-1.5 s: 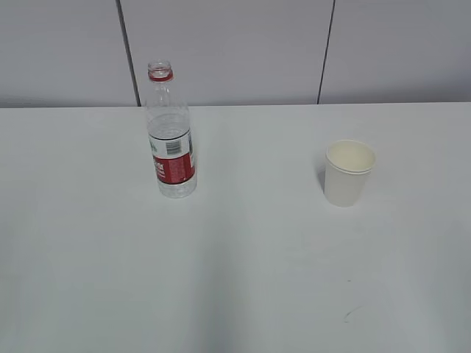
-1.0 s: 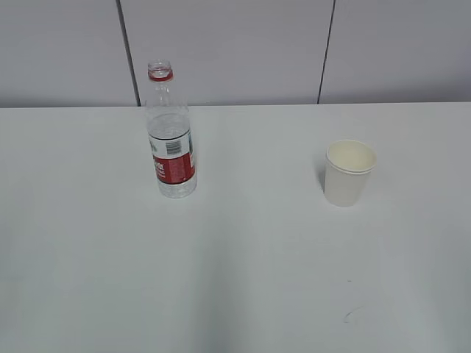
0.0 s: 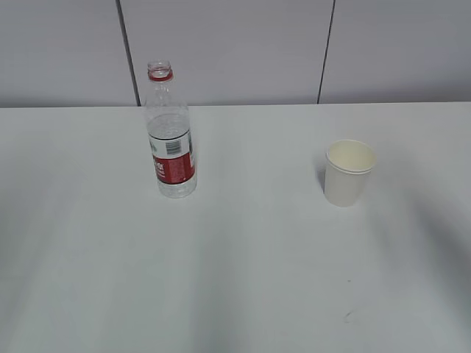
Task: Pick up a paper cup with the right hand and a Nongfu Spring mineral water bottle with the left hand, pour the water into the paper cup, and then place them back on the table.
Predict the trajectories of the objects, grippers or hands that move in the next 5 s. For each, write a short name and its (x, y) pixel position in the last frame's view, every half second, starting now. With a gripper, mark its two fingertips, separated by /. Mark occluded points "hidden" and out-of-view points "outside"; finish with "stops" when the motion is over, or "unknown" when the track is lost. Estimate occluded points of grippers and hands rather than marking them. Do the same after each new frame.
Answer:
robot's left gripper: outside outside outside/(1, 126) outside/(28, 145) outside/(22, 137) outside/(22, 137) outside/(22, 136) outside/(21, 131) outside/(21, 131) outside/(26, 133) (23, 132)/(58, 146)
robot's right gripper: outside (429, 82)/outside (407, 145)/(454, 139) (378, 175)/(420, 166) (358, 199)/(396, 188) (351, 212)/(389, 200) (341, 202)/(380, 194) (328, 188)/(365, 181) (327, 173)/(363, 167) (324, 169)/(357, 164) (326, 169)/(355, 164)

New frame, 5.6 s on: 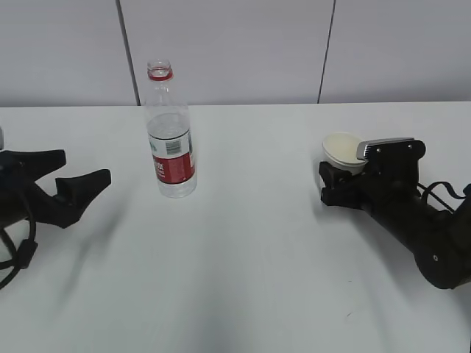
clear water bottle with red label: (170, 135) (170, 135) (169, 134) (166, 130) (163, 131) (161, 132) (151, 129) (139, 125) (127, 121) stops
white paper cup: (344, 165) (339, 165) (339, 165) (330, 169) (311, 180) (292, 191) (270, 187) (247, 179) (224, 171) (220, 174) (215, 177)
robot's left gripper: (70, 162)/(100, 176) (134, 149)/(161, 164) (161, 127)/(188, 138) (170, 126)/(190, 134) (172, 126)/(189, 134) (171, 126)/(188, 138) (161, 116)/(177, 133) (146, 109)/(159, 130) (138, 114)/(146, 139) (135, 107)/(141, 132) (138, 109)/(141, 134)
robot's right gripper: (326, 168)/(355, 164) (323, 170)/(351, 165) (322, 170)/(350, 165) (314, 173)/(342, 166) (290, 186)/(314, 175) (273, 200)/(295, 186) (258, 192)/(277, 176) (222, 190)/(239, 172) (213, 179)/(229, 163) (204, 190)/(219, 172) (203, 185)/(219, 167)

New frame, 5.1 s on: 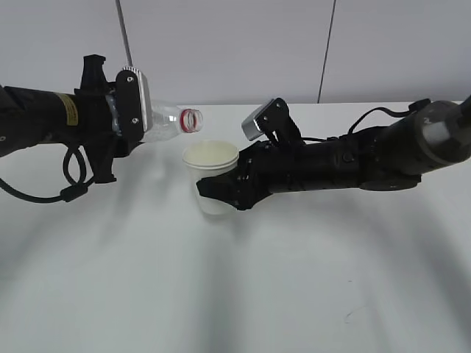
clear water bottle with red label: (126, 121) (127, 120) (128, 120) (129, 120) (132, 120) (135, 121) (135, 119) (135, 116) stops
white paper cup: (213, 177) (213, 179) (213, 180) (212, 182) (212, 184) (212, 186) (212, 187) stops
robot's left gripper: (139, 109)/(141, 134) (139, 108)/(140, 134) (141, 108)/(140, 134) (141, 108)/(139, 134) (145, 109)/(143, 134) (149, 109)/(145, 135) (149, 109)/(144, 135) (149, 100)/(144, 126) stops
robot's right gripper: (203, 185)/(219, 167) (203, 186)/(219, 168) (203, 188)/(218, 170) (203, 191)/(218, 172) (204, 193)/(218, 173) (204, 195)/(218, 175) (204, 197)/(218, 176) stops

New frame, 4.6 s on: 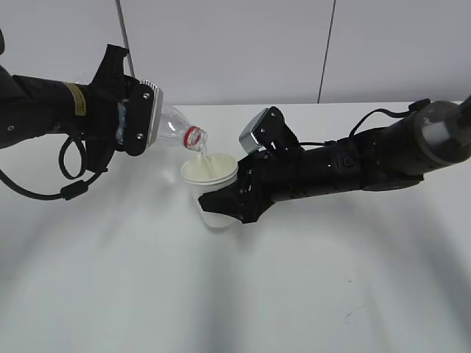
clear water bottle with red label: (135, 114) (135, 114) (135, 114) (134, 114) (134, 115) (133, 115) (127, 114) (118, 112) (110, 109) (103, 101) (100, 97)
white paper cup: (213, 190) (213, 190) (213, 190) (213, 190) (213, 190) (213, 190) (214, 186) (216, 180) (220, 172) (232, 155) (252, 143)
robot's left gripper: (149, 100)/(144, 126) (149, 100)/(144, 126) (149, 100)/(144, 126) (149, 100)/(144, 125) (149, 100)/(144, 125) (150, 100)/(146, 125) (140, 97)/(143, 123) (124, 99)/(138, 120) (111, 103)/(133, 115) (100, 96)/(125, 103) (99, 96)/(123, 103)
robot's right gripper: (205, 200)/(218, 179) (205, 200)/(218, 179) (205, 200)/(218, 179) (205, 200)/(218, 179) (205, 200)/(219, 179) (205, 200)/(219, 179) (205, 194)/(220, 175) (207, 188)/(224, 170) (208, 180)/(225, 164) (215, 159)/(236, 148) (240, 143)/(264, 134)

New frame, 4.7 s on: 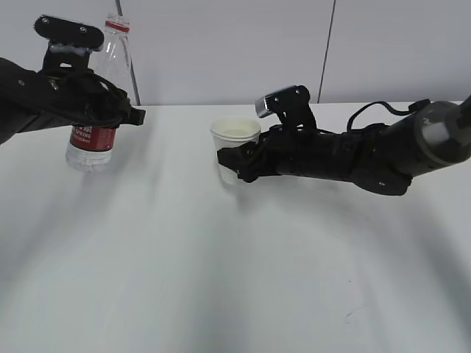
white paper cup: (235, 149) (262, 140) (288, 131) (306, 126) (308, 129) (311, 131) (313, 132) (315, 132) stops
robot's right gripper: (224, 154)/(246, 144) (257, 132)/(282, 126) (291, 120)/(316, 116) (294, 128)/(319, 123) (297, 135)/(323, 131) (298, 135)/(323, 131) (300, 134)/(328, 130) (299, 139)/(330, 134) (303, 134)/(334, 130) (309, 135)/(341, 130) (314, 146)/(345, 141)

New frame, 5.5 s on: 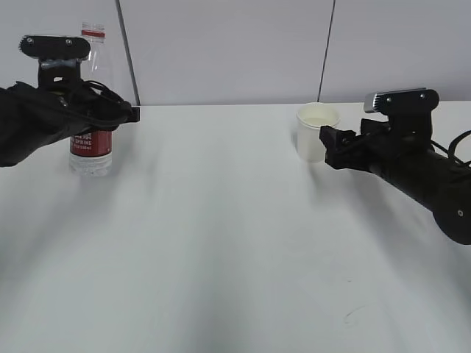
clear water bottle with red label: (92, 104) (96, 110) (109, 111) (110, 110) stops
robot's left gripper: (88, 105)/(113, 106) (92, 111)/(116, 111) (105, 109)/(128, 109) (106, 109)/(129, 108) (107, 114)/(137, 115) (98, 96)/(130, 98) (90, 72)/(124, 73) (93, 44)/(128, 47) outside outside (85, 29)/(120, 39)
robot's right gripper: (327, 132)/(361, 127) (328, 129)/(362, 123) (328, 129)/(362, 123) (328, 129)/(362, 123) (328, 129)/(362, 123) (328, 129)/(362, 123) (328, 128)/(362, 123) (336, 101)/(373, 94) (342, 55)/(381, 47) (358, 36)/(398, 27) (389, 50)/(433, 41)

